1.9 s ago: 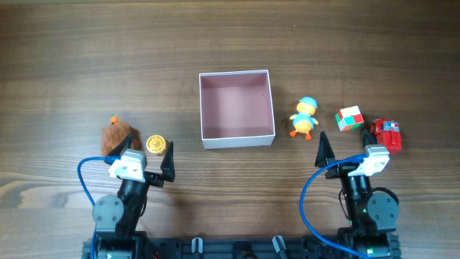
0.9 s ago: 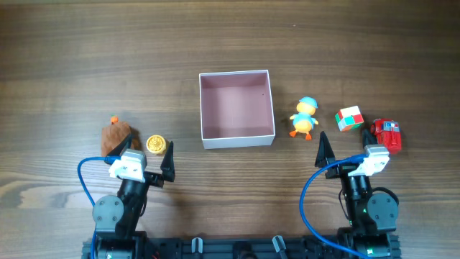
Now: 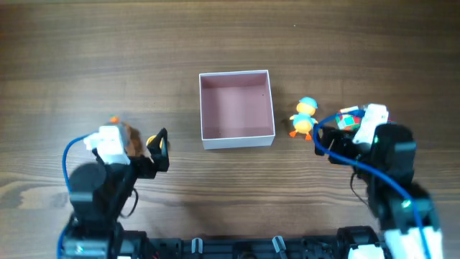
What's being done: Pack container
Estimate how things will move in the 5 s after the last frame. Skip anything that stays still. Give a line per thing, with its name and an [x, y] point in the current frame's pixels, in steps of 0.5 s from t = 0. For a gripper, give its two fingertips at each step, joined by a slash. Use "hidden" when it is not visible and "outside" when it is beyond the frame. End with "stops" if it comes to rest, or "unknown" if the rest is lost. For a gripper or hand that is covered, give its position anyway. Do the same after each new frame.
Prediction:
white box with pink interior: [236, 109] [236, 109] [236, 109] [236, 109] [236, 109] [236, 109] [237, 108] [243, 106] stops
red toy truck: hidden hidden [387, 136] [385, 136] [383, 141] [300, 82] [262, 85] [261, 94] stops
robot's right gripper: [317, 127]/[352, 132] [361, 119]/[400, 134] [380, 117]/[414, 133] [377, 129]/[399, 138] [380, 131]/[393, 138] [315, 69]/[332, 71] [247, 86]/[261, 85] [252, 91]/[269, 90] [279, 69]/[319, 72] [341, 111]/[376, 122] [336, 114]/[367, 118]

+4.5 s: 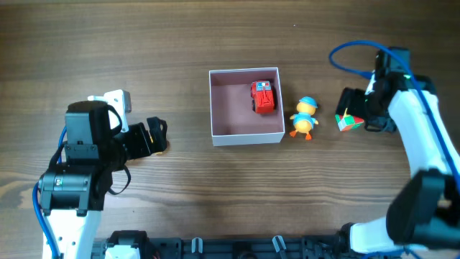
multicoloured puzzle cube: [349, 119] [348, 119] [347, 119] [320, 113] [277, 104] [233, 94] hidden [245, 91] hidden hidden hidden
robot's right gripper: [341, 111]/[376, 122] [336, 114]/[367, 118] [335, 116]/[365, 117] [339, 119]/[354, 119] [287, 76]/[306, 74] [228, 98]/[244, 95] [245, 97]/[261, 97] [235, 93]/[260, 91] [241, 83]/[241, 83] [226, 92]/[226, 92] [233, 92]/[234, 92]

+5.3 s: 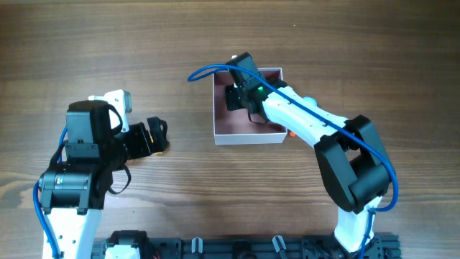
white box with pink interior: [249, 106] [249, 106] [244, 105] [236, 105] [231, 104] [231, 104] [231, 104] [231, 104] [232, 105] [236, 107] [240, 109]
red toy truck: hidden [269, 96] [265, 97] [259, 97] [254, 98] [254, 98] [254, 98] [254, 98] [255, 98] [256, 97] [258, 97]
multicoloured puzzle cube: hidden [248, 91] [245, 90] [239, 90] [234, 89] [234, 89] [234, 89] [234, 89] [235, 90] [236, 92] [237, 95]
yellow and blue toy duck: [304, 118] [304, 118] [304, 118] [304, 118] [304, 118] [304, 118] [303, 118] [290, 102] [271, 83] [269, 97] [266, 111]
robot's right gripper: [236, 95]/[236, 95] [290, 66]/[301, 65] [299, 111]/[302, 111] [274, 104]/[276, 104] [291, 76]/[327, 80] [288, 109]/[320, 116] [290, 119]/[309, 123] [303, 116]/[304, 116] [240, 96]/[241, 95] [252, 117]/[253, 117] [268, 118]/[269, 118]

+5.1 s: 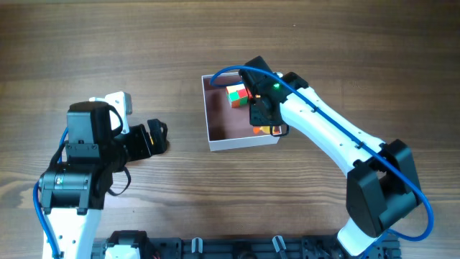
yellow and blue toy duck: [266, 114] [239, 99] [228, 96] [222, 112] stops
robot's left gripper: [128, 134]/[165, 127] [128, 134]/[165, 127] [128, 131]/[165, 125] [128, 131]/[165, 125] [128, 131]/[165, 125] [128, 131]/[165, 125] [128, 131]/[165, 125] [93, 141]/[131, 125] [106, 148]/[138, 134] [107, 155]/[135, 143] [124, 147]/[127, 145]
robot's right gripper: [268, 117]/[268, 117] [234, 96]/[236, 95] [224, 99]/[225, 99] [205, 106]/[234, 97] [247, 83]/[286, 79] [281, 122]/[313, 126] [276, 125]/[309, 128] [316, 100]/[358, 103] [314, 103]/[355, 105] stops

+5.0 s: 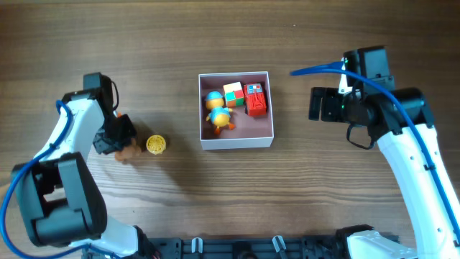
white box with pink interior: [236, 110] [236, 110] [236, 111] [236, 112] [236, 112] [227, 111] [213, 110] stops
red toy truck: [255, 99] [255, 99] [255, 99] [256, 101] [256, 101] [247, 102] [234, 104] stops
multicoloured puzzle cube: [234, 94] hidden hidden hidden hidden [233, 96] hidden [214, 95] stops
brown plush animal: [124, 139] [174, 108] [240, 124] [239, 123] [239, 123] [227, 125] [212, 125] [212, 124] [214, 124] stops
robot's left gripper: [124, 147]/[127, 145] [216, 110]/[220, 114] [219, 111]/[238, 135] [208, 93]/[235, 116] [235, 103]/[253, 122] [198, 116]/[210, 123] [206, 119]/[207, 120] [202, 115]/[203, 115] [205, 111]/[206, 111] [198, 123]/[216, 123] [184, 111]/[218, 112]
robot's right gripper: [314, 103]/[354, 106] [343, 98]/[381, 113] stops

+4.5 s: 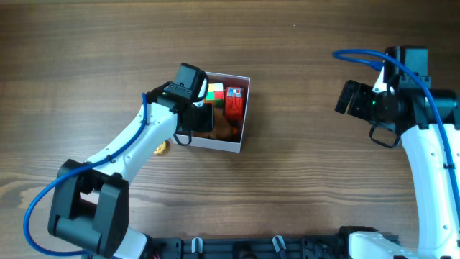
brown plush animal: [216, 124] [217, 125] [218, 125] [221, 126] [225, 128] stops
small yellow patterned disc: [156, 145] hidden hidden hidden hidden [156, 145] [155, 146] [154, 148] [174, 137] [192, 128] [191, 133]
robot's left gripper: [202, 123]/[211, 123] [184, 113]/[219, 113] [203, 117]/[205, 117] [203, 122]/[206, 123] [183, 118]/[215, 128] [127, 140]/[160, 126] [140, 154]/[170, 142] [149, 148]/[160, 143] [181, 104]/[196, 103] [175, 116]/[211, 116] [103, 91]/[141, 78]
robot's right gripper: [341, 100]/[379, 114] [341, 100]/[379, 114] [341, 100]/[379, 114] [341, 100]/[379, 114] [341, 100]/[379, 114] [341, 100]/[379, 114] [341, 100]/[379, 114] [341, 100]/[379, 114] [341, 100]/[379, 114] [341, 101]/[379, 114] [341, 45]/[378, 56]

